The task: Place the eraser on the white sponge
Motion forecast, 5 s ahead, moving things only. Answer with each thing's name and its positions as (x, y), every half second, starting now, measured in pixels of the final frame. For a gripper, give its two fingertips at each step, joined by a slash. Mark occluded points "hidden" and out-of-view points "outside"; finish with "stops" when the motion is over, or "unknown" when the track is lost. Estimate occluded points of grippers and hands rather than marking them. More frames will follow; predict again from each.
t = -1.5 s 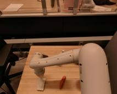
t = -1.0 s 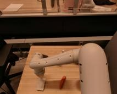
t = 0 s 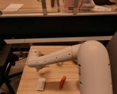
robot gripper: (37, 72)/(49, 66) (36, 65)/(49, 60) (36, 59)/(48, 53) (35, 54)/(49, 48) (36, 57)/(49, 51) (37, 58)/(49, 52) (37, 58)/(49, 53) (38, 59)/(49, 53) (38, 59)/(50, 53) (38, 60)/(50, 54) (39, 60)/(50, 54)

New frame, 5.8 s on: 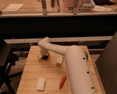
robot gripper: (39, 61)/(50, 55) (39, 61)/(50, 55) (39, 61)/(50, 55) (39, 61)/(50, 55) (39, 61)/(50, 55) (39, 61)/(49, 55) (38, 62)/(49, 55) (38, 62)/(49, 55) (39, 62)/(49, 55) (39, 61)/(49, 55) (40, 61)/(46, 55)

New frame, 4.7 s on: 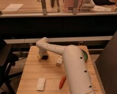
black eraser: (43, 57) (42, 58) (43, 58) (43, 58) (43, 60) (43, 61) (43, 63) (42, 66) (41, 68) (41, 69) (40, 70)
robot gripper: (39, 61)/(48, 55) (41, 61)/(45, 56) (42, 62)/(45, 56) (43, 62)/(46, 57) (43, 63)/(46, 58) (43, 65)/(45, 60) (43, 67)/(45, 62) (42, 70)/(44, 64) (41, 72)/(43, 67) (40, 74)/(43, 68) (40, 75)/(42, 69)

